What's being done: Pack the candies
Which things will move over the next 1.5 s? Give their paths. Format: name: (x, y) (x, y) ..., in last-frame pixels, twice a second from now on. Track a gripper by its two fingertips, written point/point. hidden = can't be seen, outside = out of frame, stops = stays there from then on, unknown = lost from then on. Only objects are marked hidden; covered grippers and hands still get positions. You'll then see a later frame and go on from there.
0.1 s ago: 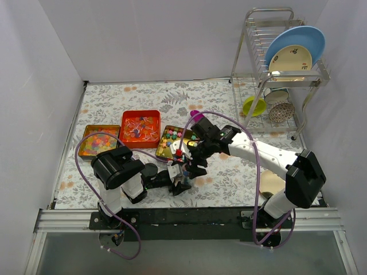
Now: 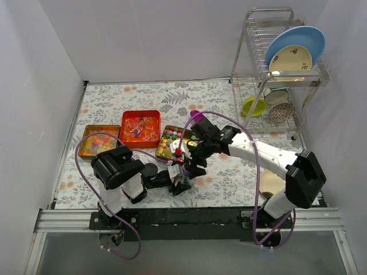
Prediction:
robot's left gripper: (186, 174)/(190, 186) (181, 163)/(188, 183) (165, 148)/(179, 165) (121, 134)/(138, 127)
robot's right gripper: (189, 177)/(185, 163) (193, 179)/(190, 161) (191, 146)/(200, 128) (216, 128)/(233, 116)

